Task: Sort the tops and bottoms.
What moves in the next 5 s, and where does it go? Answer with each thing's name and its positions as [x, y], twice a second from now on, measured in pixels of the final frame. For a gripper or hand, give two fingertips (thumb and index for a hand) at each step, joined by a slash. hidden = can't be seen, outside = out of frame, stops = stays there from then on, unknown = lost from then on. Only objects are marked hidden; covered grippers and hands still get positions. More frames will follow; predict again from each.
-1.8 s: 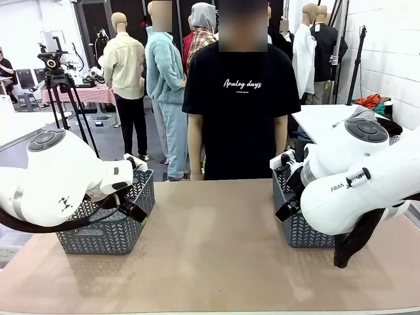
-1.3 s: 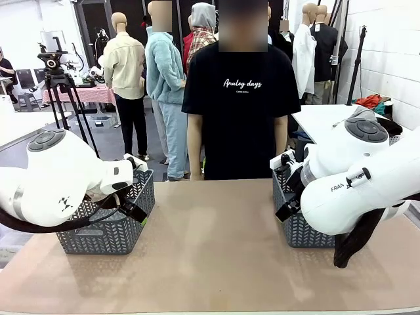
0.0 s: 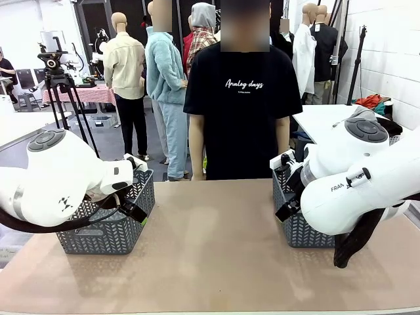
translucent plastic tray: [365, 139] [365, 139] [365, 139] [365, 139] [364, 131] [333, 104] [246, 116] [214, 133] [213, 157] [212, 181] [211, 202]
light blue denim shorts: hidden hidden hidden hidden [362, 127] [332, 106] [246, 117] [214, 135] [213, 158] [211, 182] [210, 201]
black garment: [374, 127] [374, 127] [374, 127] [374, 127] [373, 118] [336, 89] [239, 100] [216, 119] [215, 156] [215, 193] [215, 222]
light gray garment: [358, 119] [358, 119] [358, 119] [358, 119] [356, 111] [334, 79] [251, 88] [227, 110] hidden hidden hidden
hand on the left: [205, 188]/[199, 197] [205, 188]/[199, 197] [206, 189]/[200, 197] [207, 189]/[202, 198] [214, 184]/[208, 193] [240, 128]/[237, 141] [210, 105]/[223, 127] [185, 119]/[180, 137] [199, 130]/[197, 144] [213, 142]/[214, 152] [226, 152]/[230, 160]
hand on the right: outside outside outside [335, 126]/[334, 138] [335, 117]/[333, 129] [301, 98]/[305, 112] [274, 100]/[280, 118] [251, 115]/[249, 137] [243, 135]/[240, 155] [235, 156]/[230, 173] [229, 175]/[223, 190]
robot's left gripper: [143, 222]/[124, 209] [143, 222]/[124, 209] [143, 222]/[124, 209] [143, 222]/[124, 209] [143, 222]/[124, 209] [143, 222]/[124, 209] [144, 219]/[125, 206] [142, 188]/[121, 174] [127, 177]/[105, 165] stops
robot's right gripper: [302, 204]/[280, 219] [302, 204]/[280, 219] [302, 204]/[280, 219] [302, 204]/[280, 219] [302, 204]/[280, 219] [302, 204]/[280, 219] [301, 200]/[280, 216] [310, 166]/[286, 180] [328, 151]/[302, 160] stops

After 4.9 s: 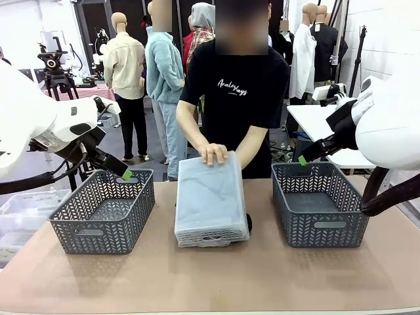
translucent plastic tray: [211, 200] [209, 199] [206, 196] [198, 185] [185, 138] [237, 95] [304, 102] hidden hidden hidden hidden
light blue denim shorts: [210, 200] [208, 199] [206, 199] [203, 201] [200, 212] stops
hand on the left: [224, 151]/[227, 157] [224, 149]/[228, 157] [220, 145]/[223, 156] [208, 132]/[208, 144] [178, 87]/[174, 100] [200, 72]/[208, 82] [256, 93]/[259, 101] [256, 127]/[252, 138] [238, 149]/[232, 157] [203, 175]/[198, 184] [205, 176]/[201, 185]
hand on the right: [229, 173]/[223, 188] [227, 168]/[234, 179] [223, 167]/[233, 177] [221, 168]/[229, 179] [230, 156]/[233, 171] [274, 98]/[265, 123] [326, 113]/[332, 115] [331, 128]/[328, 139] [318, 139]/[316, 149] [280, 176]/[284, 185] [281, 176]/[286, 185]

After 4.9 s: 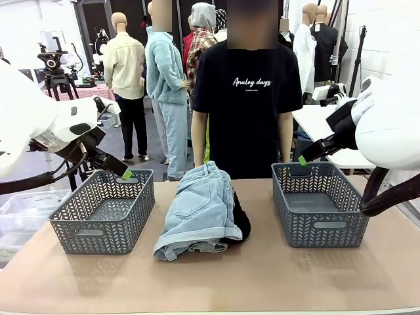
hand on the left: [205, 176]/[200, 185] [207, 177]/[202, 186] [205, 177]/[201, 186] [204, 177]/[199, 186] [199, 178]/[195, 187] [194, 180]/[190, 189] stops
hand on the right: [282, 176]/[286, 185] [280, 177]/[283, 186] [278, 177]/[282, 186] [277, 177]/[281, 186] [272, 178]/[276, 187] [267, 180]/[271, 189] stops
robot's left gripper: [127, 176]/[105, 165] [127, 176]/[105, 165] [127, 176]/[105, 165] [157, 190]/[136, 180] [186, 194]/[168, 187] [191, 195]/[172, 187] [208, 203]/[190, 194] [212, 200]/[195, 191] [212, 195]/[194, 185] [208, 194]/[190, 183] [207, 195]/[190, 186]

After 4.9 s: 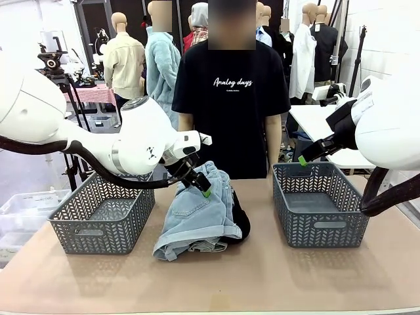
light blue denim shorts: [200, 212] [200, 211] [201, 212] [201, 212] [206, 208] [211, 199] [215, 187] [220, 175] [220, 159] [219, 143] [219, 143]
robot's left gripper: [207, 194]/[189, 185] [205, 195]/[195, 190] [201, 193]/[199, 192] [202, 192]/[202, 192] [206, 190]/[205, 190] [227, 146]/[226, 146] [228, 138]/[228, 138] [227, 115]/[227, 114] [225, 73]/[224, 72] [227, 77]/[227, 77] [227, 77]/[227, 76]

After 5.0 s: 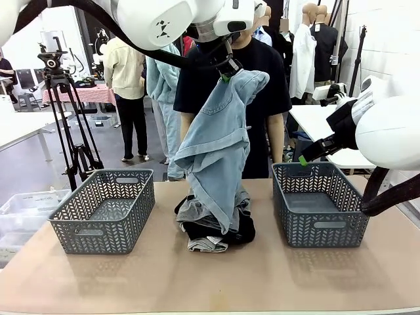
light blue denim shorts: [219, 143] [219, 143] [219, 143] [219, 143] [219, 143] [219, 143] [219, 143] [219, 143] [232, 135] [301, 104] [312, 127]
hand on the right: [273, 179]/[277, 188] [273, 179]/[277, 188] [287, 176]/[293, 179] [332, 128]/[339, 137] [318, 119]/[324, 132] [312, 126]/[318, 141] [311, 127]/[317, 143] [312, 128]/[318, 144] [314, 129]/[320, 145] [325, 130]/[330, 146] [333, 123]/[337, 136]
robot's left gripper: [227, 77]/[227, 76] [227, 77]/[227, 76] [227, 77]/[227, 76] [227, 77]/[227, 76] [227, 77]/[227, 76] [227, 77]/[227, 76] [227, 77]/[227, 76] [227, 76]/[227, 76] [248, 68]/[247, 67] [312, 35]/[311, 35] [317, 58]/[316, 58]
robot's right gripper: [329, 153]/[303, 161] [329, 153]/[303, 161] [329, 153]/[303, 161] [329, 153]/[303, 161] [329, 153]/[303, 161] [329, 153]/[303, 161] [336, 144]/[309, 153] [389, 138]/[356, 151] [388, 150]/[357, 160] [390, 146]/[358, 157] [390, 146]/[358, 157]

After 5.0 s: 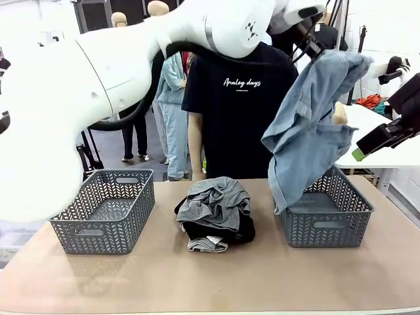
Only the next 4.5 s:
light blue denim shorts: [312, 127] [301, 142] [304, 146] [315, 157] [320, 168] [321, 181] [319, 196] [319, 199] stops
hand on the right: [333, 123]/[337, 136] [325, 121]/[329, 131] outside [278, 177]/[282, 186] [280, 178]/[284, 187] [280, 179]/[284, 188] outside outside outside outside
robot's left gripper: [317, 58]/[316, 58] [302, 84]/[301, 83] [307, 84]/[306, 84] [320, 103]/[319, 103] [313, 129]/[312, 128] [311, 149]/[311, 149] [304, 178]/[304, 178] [298, 183]/[296, 183] [301, 175]/[288, 172] [306, 169]/[285, 164]

